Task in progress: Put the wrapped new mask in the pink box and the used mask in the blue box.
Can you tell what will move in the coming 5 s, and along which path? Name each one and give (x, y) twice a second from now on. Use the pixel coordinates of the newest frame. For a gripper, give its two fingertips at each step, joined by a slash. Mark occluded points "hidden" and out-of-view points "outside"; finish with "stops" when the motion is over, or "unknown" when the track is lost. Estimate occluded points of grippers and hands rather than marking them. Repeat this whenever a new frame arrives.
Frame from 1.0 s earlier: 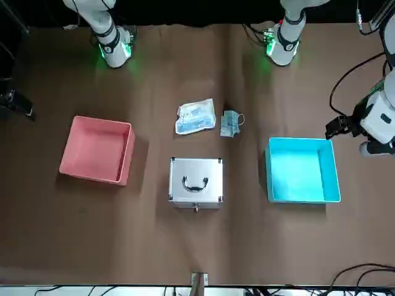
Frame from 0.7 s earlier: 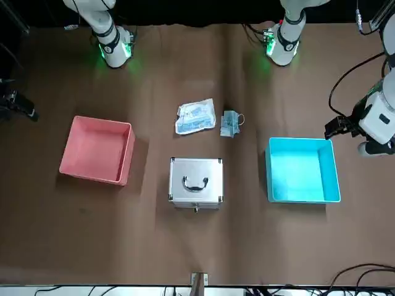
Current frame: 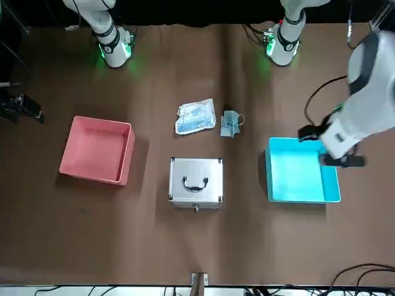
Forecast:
wrapped mask packet: (196, 117) (196, 117) (196, 117) (196, 117) (196, 117) (196, 117) (195, 117) (195, 118) (187, 119) (154, 120) (118, 128)
folded blue face mask: (230, 123) (230, 123) (230, 123) (230, 123) (231, 124) (240, 131) (260, 148) (281, 165) (296, 176) (295, 174) (294, 173)
left gripper: (43, 123)/(44, 118) (74, 131)/(74, 127) (119, 133)/(119, 128) (154, 130)/(154, 126) (177, 124)/(177, 120) (183, 123)/(183, 120) (183, 123)/(183, 120) (184, 123)/(184, 121) (176, 124)/(176, 121) (139, 125)/(139, 122) (103, 129)/(103, 127)
right gripper: (300, 141)/(299, 136) (250, 141)/(249, 135) (227, 131)/(226, 125) (224, 123)/(223, 115) (227, 124)/(226, 121) (234, 130)/(234, 127) (256, 144)/(256, 141) (278, 158)/(278, 154) (295, 168)/(294, 164) (294, 169)/(293, 163) (301, 171)/(300, 164)

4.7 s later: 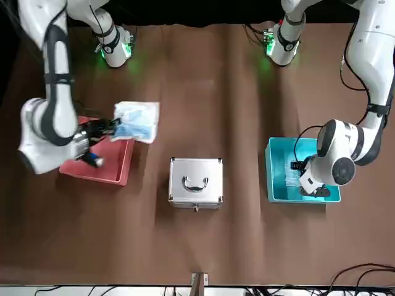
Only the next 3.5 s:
wrapped mask packet: (136, 121) (102, 134) (98, 155) (96, 166) (98, 161) (101, 157) stops
left gripper: (120, 125)/(120, 121) (88, 134)/(88, 131) (85, 155)/(85, 152) (84, 166)/(84, 163) (87, 160)/(87, 158) (84, 161)/(84, 158) (59, 158)/(59, 154) (39, 143)/(40, 138)
right gripper: (293, 170)/(292, 163) (308, 172)/(307, 165) (313, 158)/(311, 151) (317, 146)/(315, 139) (319, 138)/(317, 131) (318, 130)/(317, 123) stops

